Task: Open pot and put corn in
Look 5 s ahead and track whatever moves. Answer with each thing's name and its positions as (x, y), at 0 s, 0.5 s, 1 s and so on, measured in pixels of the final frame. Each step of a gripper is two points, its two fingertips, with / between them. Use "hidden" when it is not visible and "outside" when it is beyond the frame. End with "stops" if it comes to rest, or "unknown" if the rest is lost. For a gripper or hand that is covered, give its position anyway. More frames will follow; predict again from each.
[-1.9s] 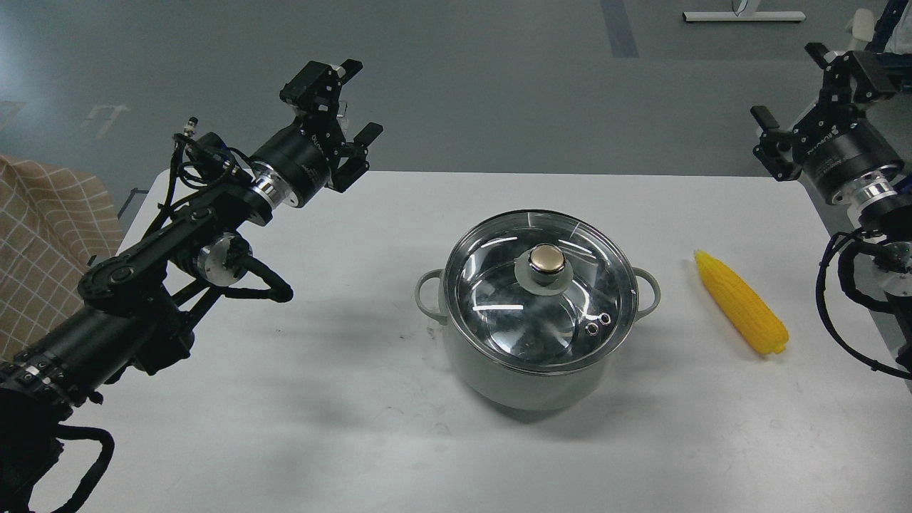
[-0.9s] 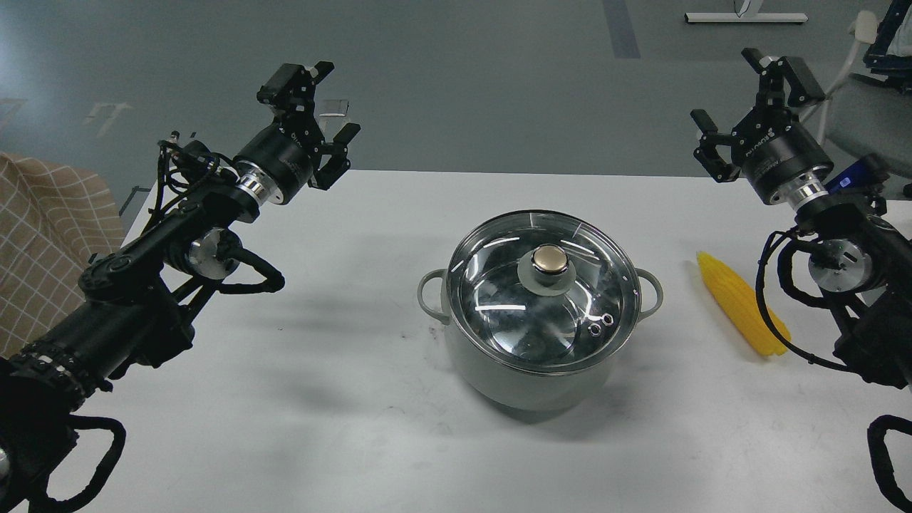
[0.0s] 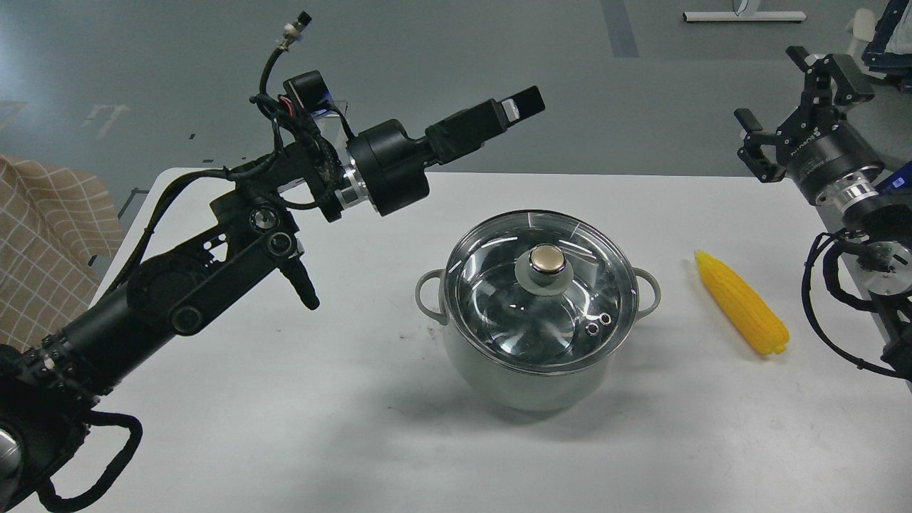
glass pot lid: (539, 289) (539, 289) (539, 289) (443, 258) (347, 226) (276, 233) (251, 281) (233, 312) (229, 315) stops
robot's left gripper: (531, 85)/(508, 108) (580, 267)/(551, 209) (576, 279)/(552, 233) (571, 253)/(571, 253) (452, 140)/(452, 140) (277, 214)/(277, 214) (228, 277)/(228, 277) (239, 276)/(228, 272) (243, 291)/(206, 279) (219, 240)/(174, 230) outside/(197, 38)
robot's right gripper: (794, 50)/(741, 107) (818, 63)/(764, 119) (819, 62)/(764, 119) (819, 62)/(765, 119) (819, 62)/(765, 119) (820, 64)/(765, 121) (822, 71)/(768, 126) (825, 71)/(771, 127) (832, 69)/(777, 125) (868, 59)/(810, 117) (910, 60)/(903, 117)

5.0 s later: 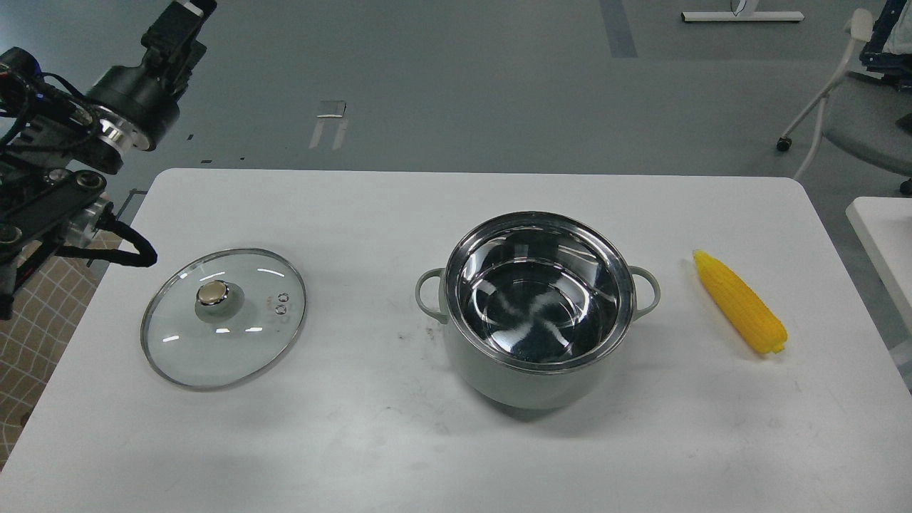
yellow corn cob: (742, 304) (742, 304) (742, 304) (742, 304) (730, 252) (629, 138) (569, 207) (552, 255) (541, 274) (536, 285) (538, 307)
robot's left gripper: outside/(200, 36) outside outside stops
robot's right gripper: (905, 63)/(900, 119) (765, 224)/(811, 235) (730, 289)/(780, 286) (723, 310)/(739, 308) (716, 270)/(716, 270) (634, 135)/(634, 135) (560, 222)/(560, 222) (546, 270)/(546, 270) (534, 297)/(544, 284) (525, 308)/(549, 276) (529, 219)/(569, 180)

